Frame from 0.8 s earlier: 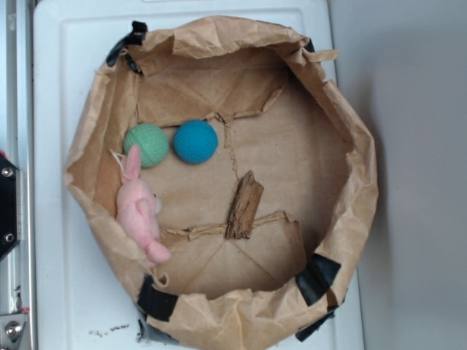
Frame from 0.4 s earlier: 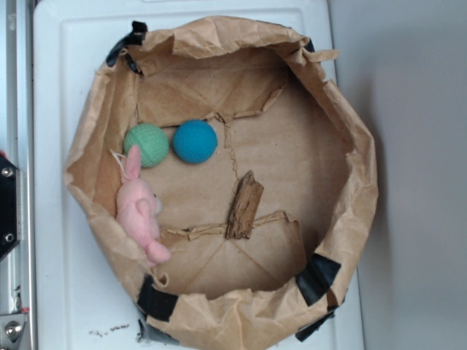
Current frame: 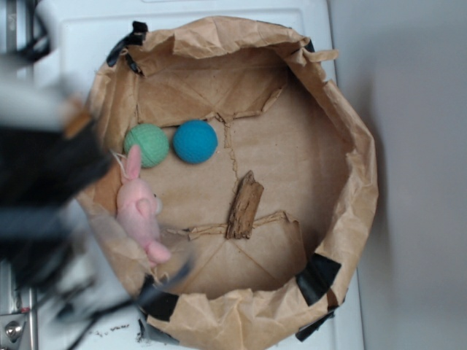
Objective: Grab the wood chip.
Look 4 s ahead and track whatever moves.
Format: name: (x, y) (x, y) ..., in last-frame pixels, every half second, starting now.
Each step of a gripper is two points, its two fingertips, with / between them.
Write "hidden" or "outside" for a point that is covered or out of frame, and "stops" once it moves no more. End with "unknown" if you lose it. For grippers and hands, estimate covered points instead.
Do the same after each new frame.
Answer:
blue ball: (195, 141) (195, 141) (195, 141) (195, 141) (195, 141) hidden hidden hidden (220, 160)
black robot gripper: outside (274, 140)/(231, 61) (274, 140)/(231, 61) (259, 177)/(215, 104) (245, 223)/(204, 157) (257, 237)/(220, 177) (274, 242)/(240, 190) (283, 249)/(255, 207) (253, 260)/(236, 230)

